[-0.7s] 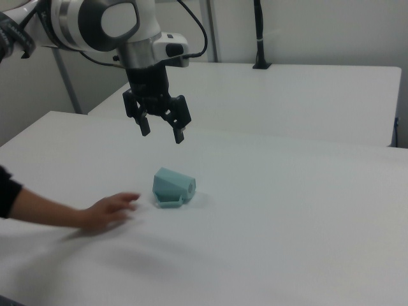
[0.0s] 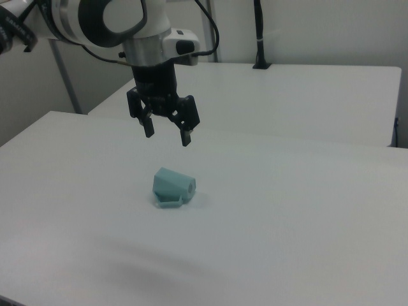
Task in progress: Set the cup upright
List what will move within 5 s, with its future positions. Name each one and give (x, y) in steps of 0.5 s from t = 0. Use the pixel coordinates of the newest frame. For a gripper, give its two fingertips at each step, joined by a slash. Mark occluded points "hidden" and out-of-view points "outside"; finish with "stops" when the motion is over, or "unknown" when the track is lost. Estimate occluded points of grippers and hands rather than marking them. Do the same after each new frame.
teal hexagonal cup: (173, 187) (173, 187) (173, 187) (173, 187) (173, 187) (173, 187) (173, 187) (173, 187) (173, 180) (173, 168) (171, 165)
gripper: (186, 143)/(153, 135) (177, 141)/(146, 131) (152, 126)/(130, 127) (129, 123)/(119, 137) (119, 136)/(114, 155) (137, 158)/(134, 177) (157, 161)/(155, 178) (169, 168)/(168, 181) (174, 173)/(174, 175) (174, 167)/(174, 168) (175, 146)/(175, 147)

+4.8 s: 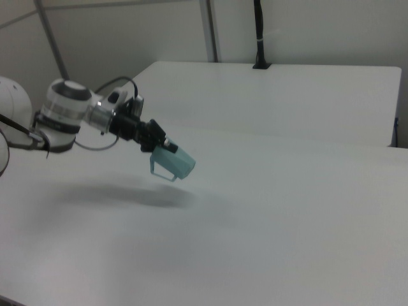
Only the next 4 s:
teal hexagonal cup: (172, 161) (169, 175) (166, 189) (164, 201) stops
gripper: (175, 150)/(175, 151) (171, 161)/(169, 161) (175, 183)/(173, 183) (180, 202)/(178, 201) (178, 204)/(176, 203) (179, 206)/(176, 203) (184, 206)/(170, 196) (178, 161)/(155, 147) (181, 140)/(151, 131)

